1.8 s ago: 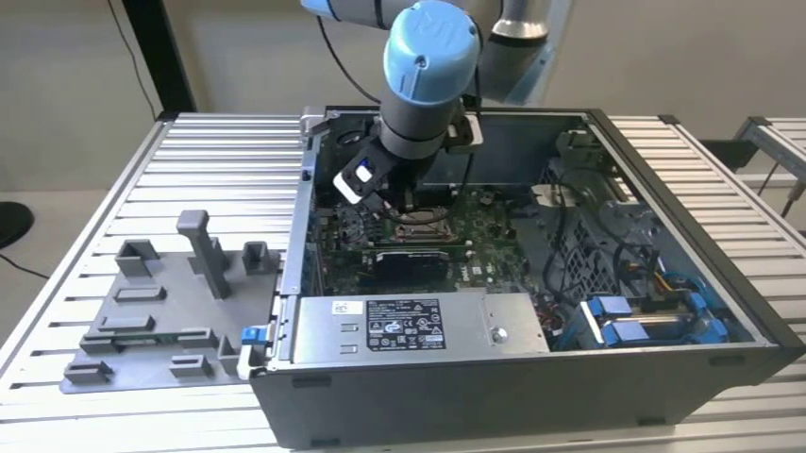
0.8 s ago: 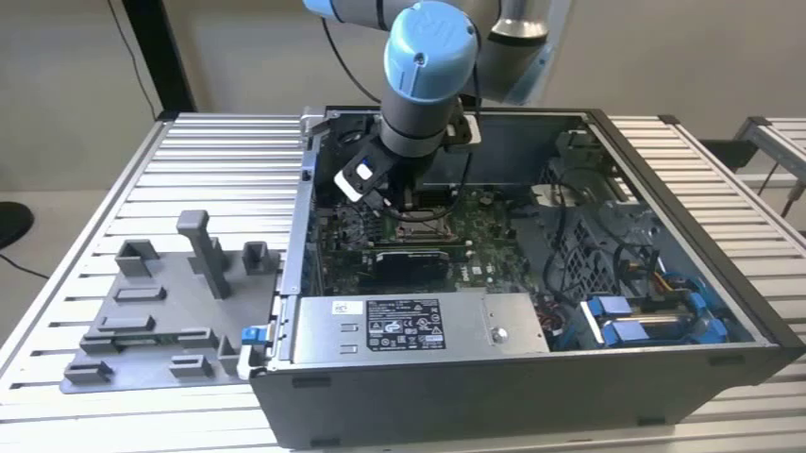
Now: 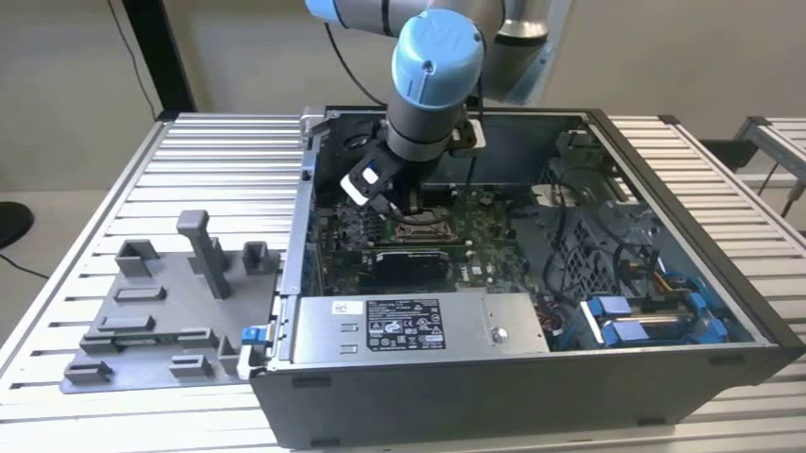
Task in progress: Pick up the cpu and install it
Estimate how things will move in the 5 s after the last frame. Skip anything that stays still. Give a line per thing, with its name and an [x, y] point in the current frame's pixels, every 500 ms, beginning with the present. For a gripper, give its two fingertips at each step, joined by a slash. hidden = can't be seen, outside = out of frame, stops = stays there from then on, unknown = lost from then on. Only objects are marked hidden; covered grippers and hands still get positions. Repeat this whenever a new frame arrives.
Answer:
gripper: [397, 199]/[397, 199] [401, 200]/[401, 200] [406, 201]/[406, 201] [409, 201]/[409, 201] [410, 201]/[410, 201] [410, 201]/[410, 201] [412, 202]/[412, 202] [414, 202]/[414, 202] stops

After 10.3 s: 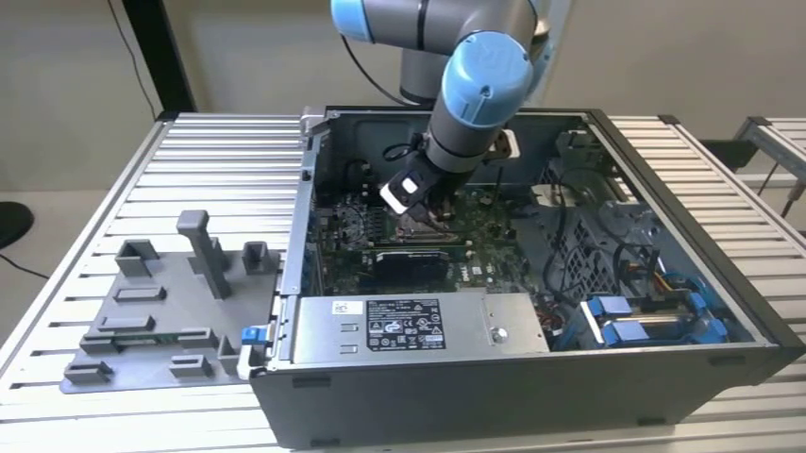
gripper: [425, 203]/[425, 203] [426, 195]/[426, 195] [425, 194]/[425, 194] [425, 196]/[425, 196] [424, 203]/[424, 203] [423, 208]/[423, 208] [428, 203]/[428, 203] [432, 198]/[432, 198] [434, 203]/[434, 203] [435, 211]/[435, 211] [437, 219]/[437, 219]

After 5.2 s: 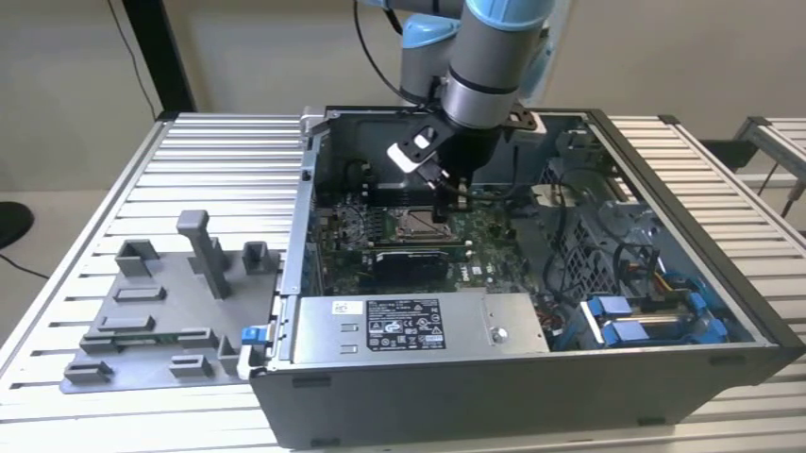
gripper: [438, 222]/[438, 222] [439, 222]/[439, 222] [439, 223]/[439, 223] [439, 223]/[439, 223] [439, 222]/[439, 222] [437, 220]/[437, 220] [434, 218]/[434, 218] [430, 215]/[430, 215] [423, 214]/[423, 214] [417, 214]/[417, 214] [413, 215]/[413, 215]

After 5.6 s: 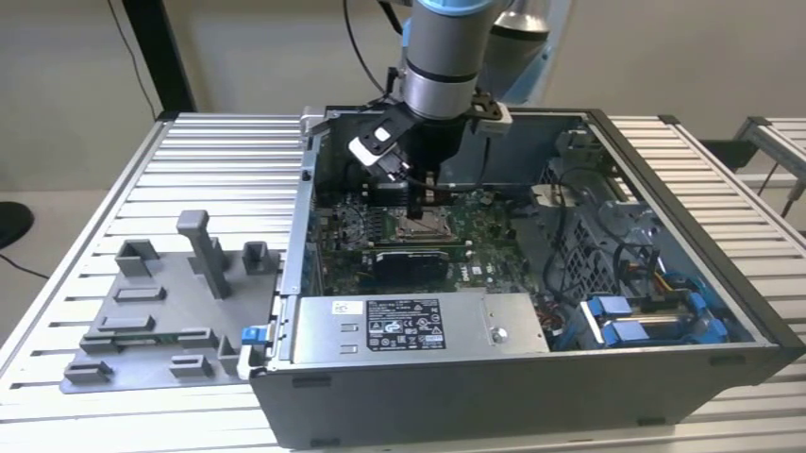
gripper: [413, 217]/[413, 217] [410, 219]/[410, 219] [407, 220]/[407, 220] [405, 221]/[405, 221] [403, 223]/[403, 223] [403, 223]/[403, 223] [403, 225]/[403, 225] [405, 227]/[405, 227] [401, 227]/[401, 227] stops

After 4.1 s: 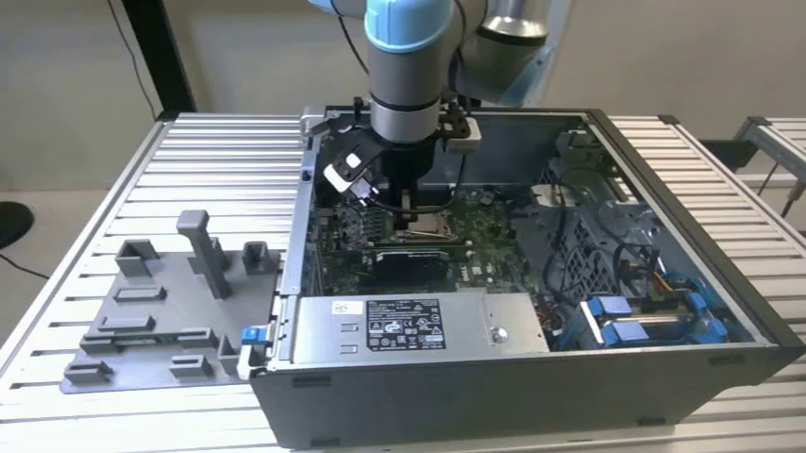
gripper: [399, 227]/[399, 227] [398, 229]/[398, 229] [398, 229]/[398, 229] [396, 231]/[396, 231] [396, 232]/[396, 232] [396, 232]/[396, 232] [396, 229]/[396, 229] [397, 218]/[397, 218] [398, 206]/[398, 206] [399, 203]/[399, 203] [407, 210]/[407, 210]

